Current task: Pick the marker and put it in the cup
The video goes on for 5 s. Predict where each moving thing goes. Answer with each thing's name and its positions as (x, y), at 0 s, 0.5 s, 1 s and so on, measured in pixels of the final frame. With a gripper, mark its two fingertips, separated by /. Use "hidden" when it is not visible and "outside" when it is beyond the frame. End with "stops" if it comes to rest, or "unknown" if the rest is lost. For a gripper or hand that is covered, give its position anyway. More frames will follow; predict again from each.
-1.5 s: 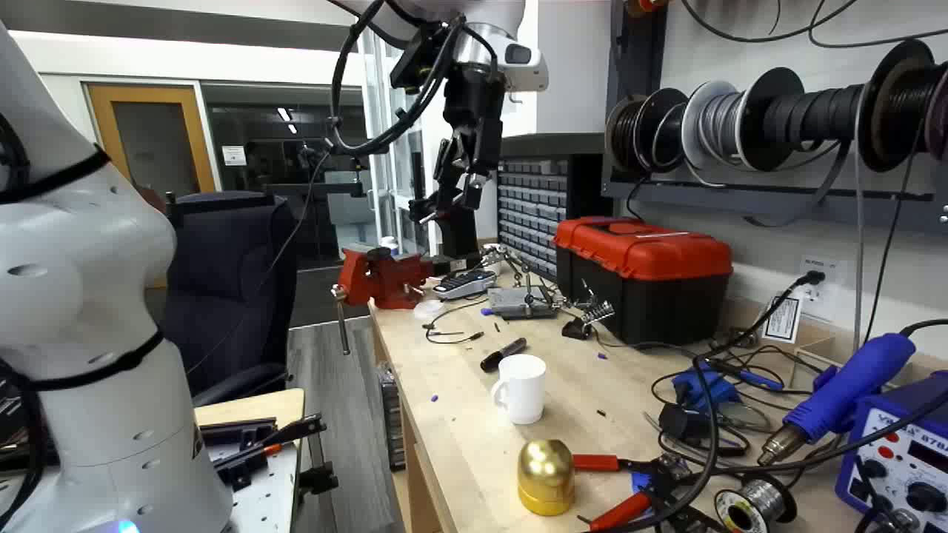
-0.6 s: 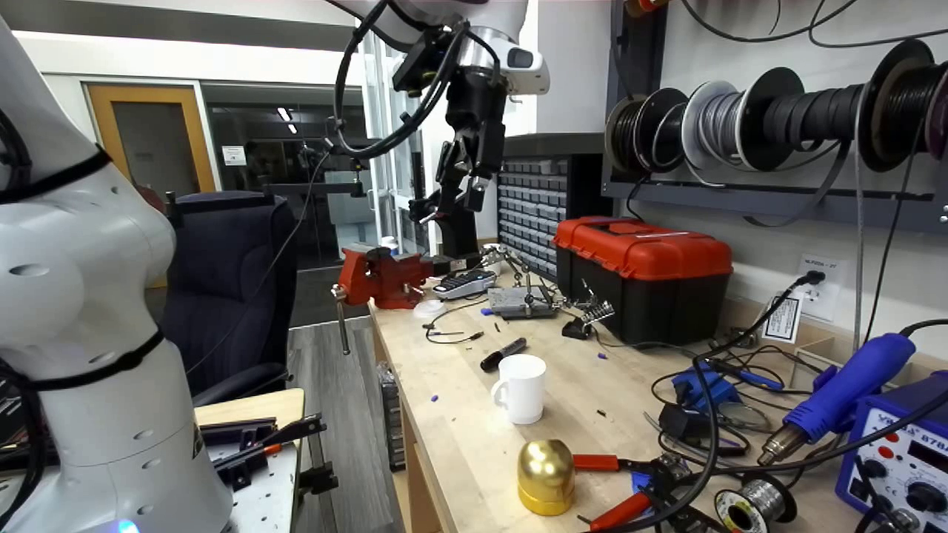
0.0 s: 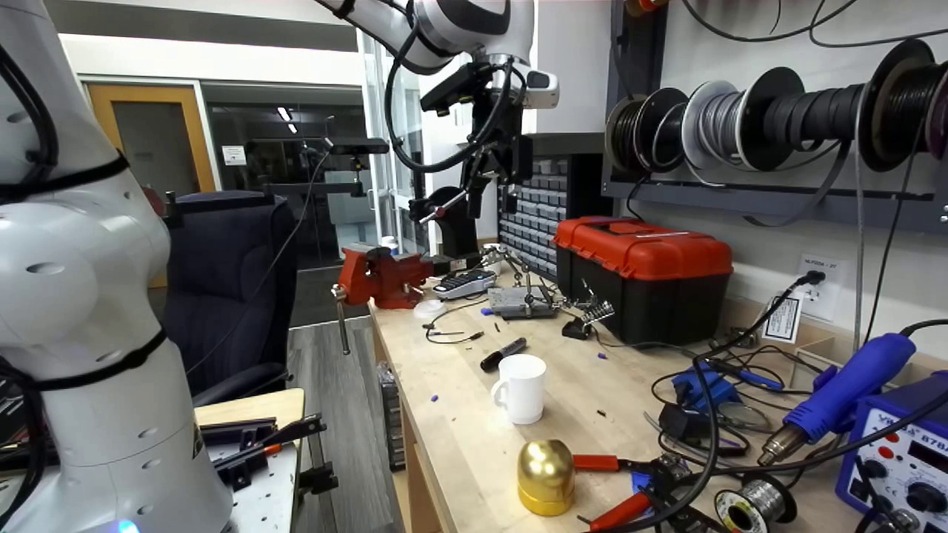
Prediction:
gripper: (509, 214)/(476, 218) (522, 214)/(485, 222) (535, 217)/(497, 225) (535, 219)/(497, 226) (547, 244)/(509, 247) (547, 282)/(509, 280) (546, 302)/(508, 298) (537, 322)/(500, 315) (525, 334)/(490, 323) (524, 345)/(490, 332) (529, 346)/(495, 333)

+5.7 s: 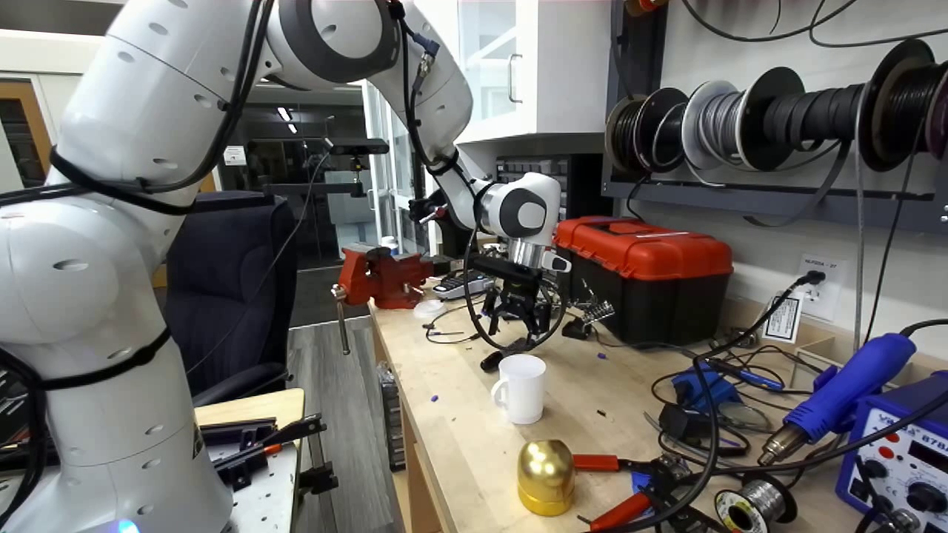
black and silver marker: (504, 354) (504, 354) (501, 354) (506, 338) (512, 320) (521, 313) (524, 317) (526, 317) (530, 317) stops
gripper: (527, 349)/(494, 335) (521, 353)/(500, 344) (514, 350)/(508, 347) (522, 342)/(516, 340) (534, 312)/(529, 310) (547, 299)/(542, 297) (554, 306)/(549, 303) (552, 303)/(548, 300) (558, 300)/(554, 297) stops

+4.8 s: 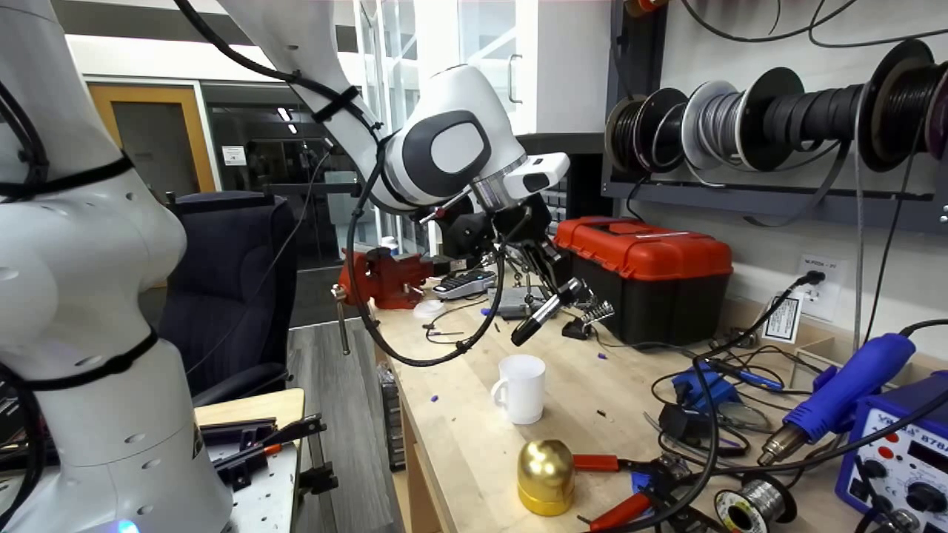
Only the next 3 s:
black and silver marker: (538, 318) (533, 323) (528, 329) (530, 337) (540, 340) (545, 347) (536, 360)
gripper: (567, 300)/(563, 297) (564, 302)/(560, 300) (557, 308)/(554, 306) (555, 319)/(552, 317) (573, 320)/(570, 318) (579, 328)/(576, 326) (572, 338)/(569, 335)

